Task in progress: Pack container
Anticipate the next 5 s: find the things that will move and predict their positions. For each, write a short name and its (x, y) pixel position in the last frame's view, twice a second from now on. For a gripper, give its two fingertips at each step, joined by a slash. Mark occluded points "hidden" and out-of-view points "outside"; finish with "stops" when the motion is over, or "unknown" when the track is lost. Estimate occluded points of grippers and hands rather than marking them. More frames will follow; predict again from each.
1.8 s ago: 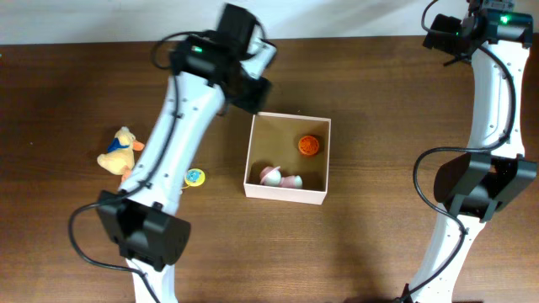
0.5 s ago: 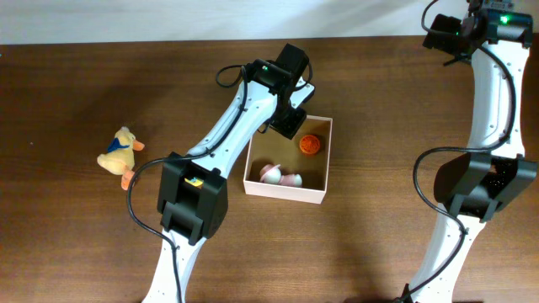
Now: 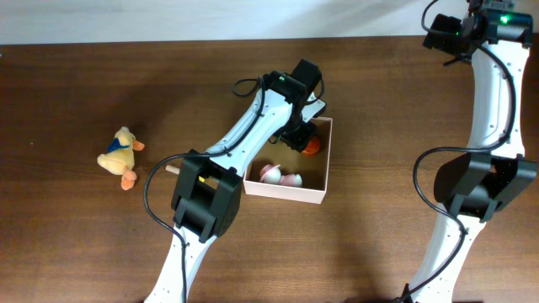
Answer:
robot's left gripper: (290, 136)/(305, 146) (286, 133)/(301, 143) (285, 136)/(299, 146) (280, 132)/(301, 147) (277, 133)/(299, 147) (277, 93)/(302, 109) (190, 88)/(220, 93) (172, 79)/(207, 84) (153, 136)/(191, 138) (176, 170)/(208, 170) (187, 179)/(214, 165)

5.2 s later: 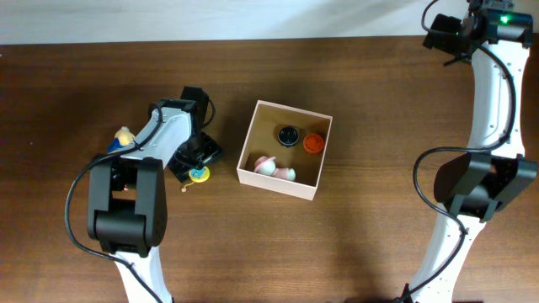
yellow rattle drum with wooden handle: (193, 173) (193, 173) (191, 172) (191, 170) (189, 123) (212, 92) (250, 101) (261, 121) (264, 131) (267, 137) (267, 138)
robot's left gripper: (188, 180)/(211, 163) (181, 180)/(194, 163) (175, 173)/(179, 167) (179, 166)/(181, 164) (186, 115)/(190, 113) (209, 56)/(213, 56) (274, 77)/(277, 79) (272, 107)/(275, 109) (273, 115)/(277, 116) (274, 123)/(277, 124) (268, 118)/(286, 124)

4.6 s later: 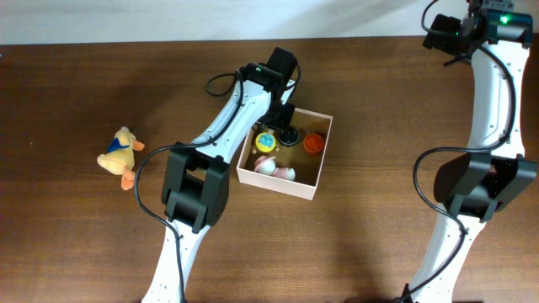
yellow plush duck: (120, 157) (120, 157) (120, 157) (120, 157) (120, 157) (120, 157) (121, 157) (122, 156) (136, 144) (200, 105) (250, 88)
robot's left gripper: (274, 123)/(277, 124) (267, 118)/(287, 125) (266, 120)/(286, 126) (266, 86)/(287, 93) (177, 80)/(203, 86) (122, 106)/(148, 109) (113, 132)/(138, 132) (129, 143)/(134, 143) (133, 122)/(133, 122) (180, 57)/(180, 57) (261, 76)/(261, 76)

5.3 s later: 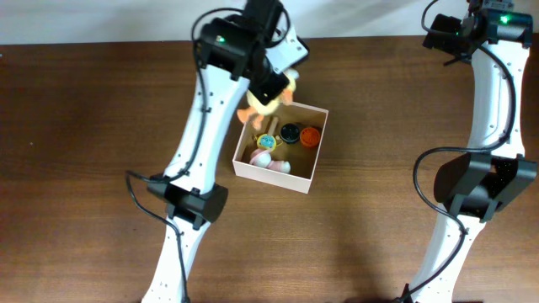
yellow plush duck: (267, 99) (275, 140) stops
robot's left gripper: (275, 87)/(275, 87) (282, 130)/(282, 130) (284, 138)/(284, 138) (277, 125)/(293, 151) (282, 106)/(299, 136) (228, 60)/(258, 87) (132, 62)/(174, 67) (126, 63)/(169, 67) (124, 62)/(167, 66) (33, 15)/(96, 10) (7, 97)/(73, 82)

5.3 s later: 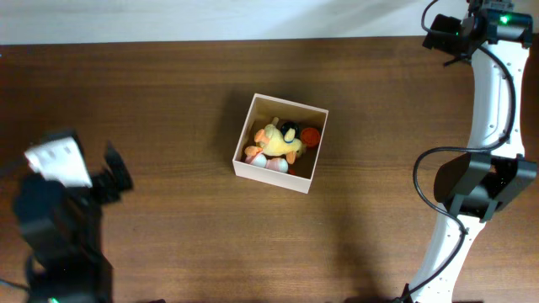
robot's left gripper: (52, 161)/(109, 146) (93, 196)/(142, 184) (109, 201)/(156, 192) (113, 203)/(159, 194) stops
robot's right gripper: (433, 39)/(473, 54) (433, 39)/(473, 54) (433, 39)/(473, 54) (433, 39)/(473, 54) (433, 39)/(473, 54) (433, 39)/(473, 54) (404, 33)/(447, 43) (420, 33)/(477, 46) (395, 133)/(449, 128) (375, 183)/(421, 176) (366, 196)/(409, 189)

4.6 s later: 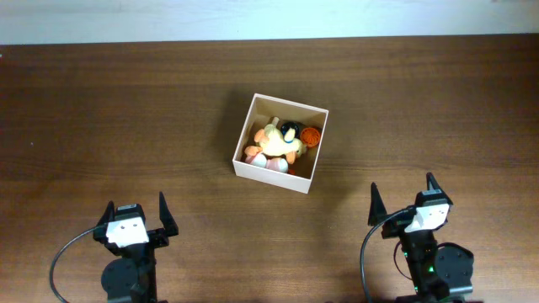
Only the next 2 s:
robot's right gripper: (373, 185)/(419, 178) (367, 195)/(410, 188) stops

